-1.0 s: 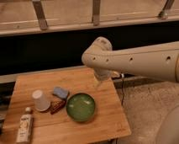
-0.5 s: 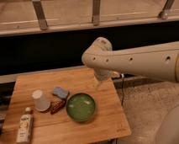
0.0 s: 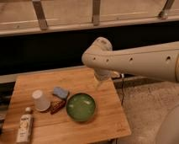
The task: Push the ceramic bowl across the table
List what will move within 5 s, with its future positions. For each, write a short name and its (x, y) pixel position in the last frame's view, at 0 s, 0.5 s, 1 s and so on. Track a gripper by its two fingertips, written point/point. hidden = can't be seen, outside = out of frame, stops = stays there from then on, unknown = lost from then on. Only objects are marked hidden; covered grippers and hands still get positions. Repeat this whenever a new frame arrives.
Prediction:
green ceramic bowl: (81, 107) (81, 107) (81, 107) (81, 107) (81, 107) (81, 107) (81, 107) (81, 107) (81, 107) (76, 109) (68, 112)
brown snack packet: (58, 106) (58, 106) (58, 106) (58, 106) (58, 106) (58, 106) (58, 106) (58, 106) (58, 106) (56, 106) (54, 105)
robot's right gripper: (97, 88)/(115, 76) (98, 88)/(115, 77) (103, 85)/(110, 80) (106, 83)/(107, 82) (105, 88)/(106, 88) (105, 89)/(106, 88) (104, 91)/(105, 91) (104, 95)/(105, 95) (104, 101)/(105, 100) (98, 107)/(99, 106) (88, 109)/(89, 109)

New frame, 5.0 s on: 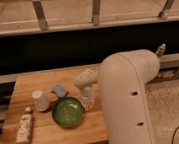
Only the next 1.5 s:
green ceramic bowl: (68, 112) (62, 116) (58, 119) (57, 120)
robot's right gripper: (88, 109)/(89, 109) (83, 111)/(84, 111) (77, 114)/(78, 113) (78, 107)/(79, 106)

